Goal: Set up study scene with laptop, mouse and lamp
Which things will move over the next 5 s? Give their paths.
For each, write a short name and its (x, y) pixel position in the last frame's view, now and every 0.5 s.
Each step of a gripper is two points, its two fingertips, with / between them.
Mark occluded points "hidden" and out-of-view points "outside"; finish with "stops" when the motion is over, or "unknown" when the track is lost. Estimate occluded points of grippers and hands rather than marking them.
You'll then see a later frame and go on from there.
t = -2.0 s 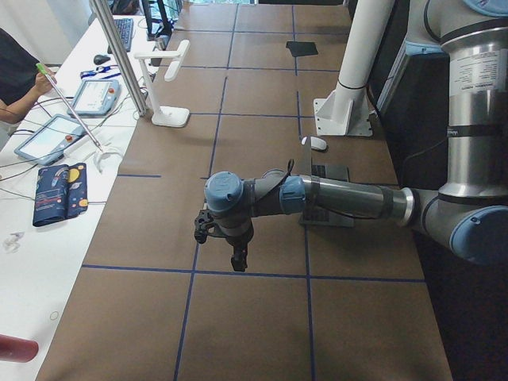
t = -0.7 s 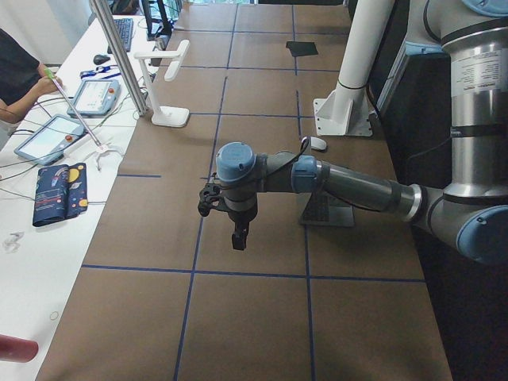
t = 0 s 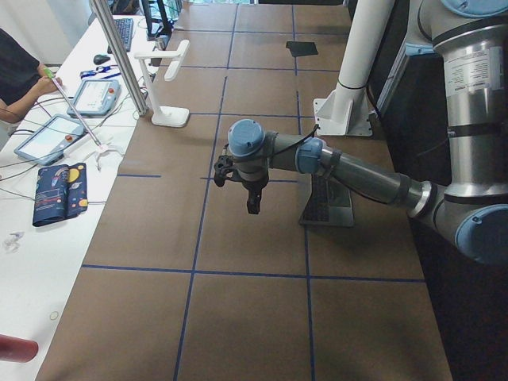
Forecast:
grey laptop: (321, 190) (321, 190) (321, 190) (321, 190) (321, 190) (321, 190) (321, 190) (321, 190) (321, 191) (321, 193) (310, 188)
robot's left gripper: (257, 211)/(261, 185) (274, 183)/(276, 159) (290, 168)/(281, 149) (303, 158)/(287, 145) (312, 151)/(291, 142) (319, 157)/(298, 150) (322, 159)/(299, 153) (322, 162)/(299, 157) (322, 165)/(302, 160) (311, 162)/(307, 161) (296, 157)/(294, 157)

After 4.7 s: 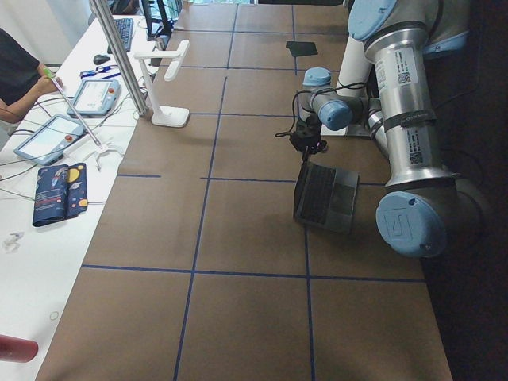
grey laptop: (321, 194) (299, 183) (278, 169) (259, 147) (247, 130) (238, 117) (235, 115) (232, 115) (227, 115) (223, 114) (221, 114)
robot's left gripper: (305, 160)/(304, 160) (286, 150)/(284, 150) (264, 130)/(263, 130) (247, 109)/(246, 109) (234, 92)/(233, 92) (225, 83)/(224, 82) (221, 85)/(220, 85) (217, 86)/(216, 86) (211, 85)/(209, 84) (205, 84)/(192, 78) (211, 80)/(197, 75)

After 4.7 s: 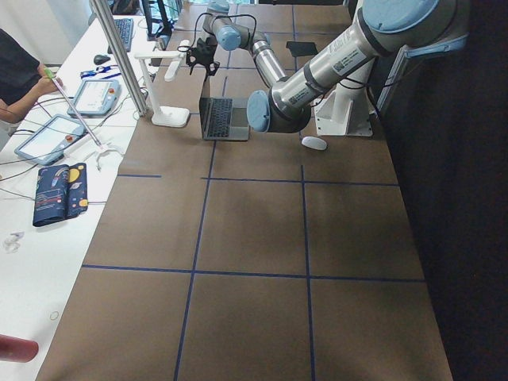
black mouse pad: (302, 48) (302, 48) (302, 48) (302, 48) (302, 48) (302, 48) (302, 48) (302, 48) (293, 53) (277, 62) (262, 71)
robot's left gripper: (205, 82)/(192, 76) (218, 79)/(204, 73) (232, 75)/(218, 69) (252, 82)/(235, 72) (276, 92)/(260, 81) (284, 97)/(269, 85) (285, 97)/(270, 85) (285, 96)/(270, 84) (285, 96)/(270, 84) (284, 96)/(269, 84) (290, 102)/(276, 90)
robot's right gripper: (274, 5)/(271, 0) (273, 6)/(271, 2) (269, 14)/(270, 11) (276, 27)/(278, 22) (284, 36)/(285, 31) (287, 42)/(289, 37) (291, 46)/(292, 41) (292, 46)/(292, 45) (287, 49)/(287, 49) (268, 56)/(268, 55) (249, 65)/(249, 65)

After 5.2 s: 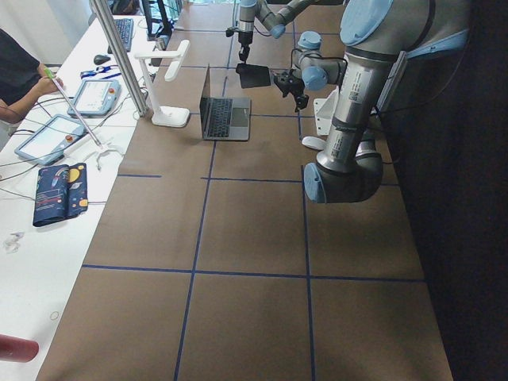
black mouse pad: (254, 75) (244, 80) (236, 83) stops
robot's left gripper: (296, 112)/(285, 98) (306, 117)/(298, 102) (308, 116)/(301, 101) (310, 122)/(307, 107) (311, 131)/(314, 118) (312, 139)/(318, 127) (311, 146)/(318, 134) (310, 149)/(317, 137) stops
robot's right gripper: (242, 69)/(243, 69) (231, 75)/(231, 75) (226, 76)/(226, 76) (224, 77)/(228, 75) (221, 70)/(228, 66) (221, 60)/(229, 57) stops

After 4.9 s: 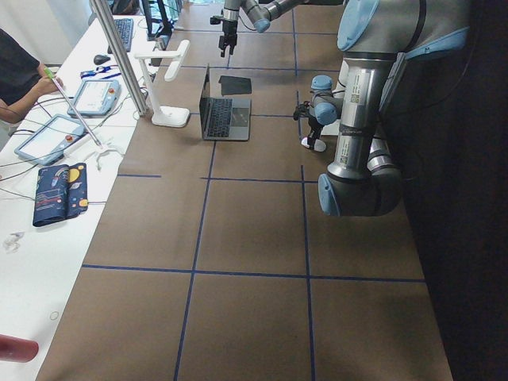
white computer mouse: (314, 144) (307, 128) (301, 112) (292, 96) (279, 86) (267, 80) (255, 78) (244, 77) (234, 77) (231, 81) (231, 83)
robot's left gripper: (311, 149)/(317, 140) (312, 141)/(316, 133) (304, 121)/(309, 112) (291, 102)/(296, 93) (276, 91)/(280, 82) (266, 85)/(268, 77) (255, 79)/(256, 71) (246, 80)/(247, 72) (235, 84)/(235, 76) (233, 88)/(233, 80) (234, 87)/(234, 76)
robot's right gripper: (223, 58)/(230, 56) (223, 57)/(230, 55) (224, 46)/(232, 44) (227, 35)/(235, 33) (232, 31)/(239, 28) (235, 30)/(241, 27) stops

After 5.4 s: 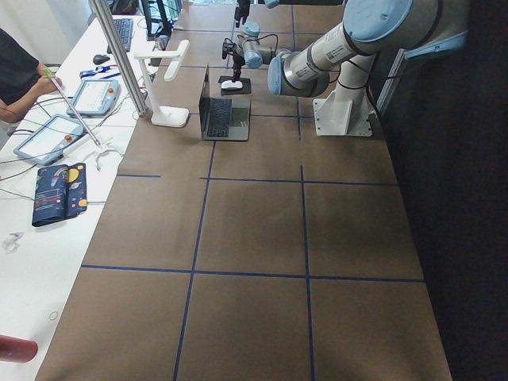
robot's left gripper: (234, 82)/(234, 70) (236, 73)/(237, 60) (239, 74)/(240, 61) (245, 88)/(249, 75) (247, 104)/(251, 90) (247, 120)/(255, 107) (235, 151)/(247, 136) (223, 204)/(236, 184) (226, 245)/(234, 219) (226, 248)/(232, 222) (230, 249)/(236, 222)
robot's right gripper: (238, 28)/(244, 26) (238, 27)/(244, 25) (240, 21)/(245, 19) (242, 18)/(246, 16) (246, 16)/(250, 13) (252, 15)/(255, 11) (256, 8)/(256, 2) (257, 3)/outside (259, 2)/outside stops

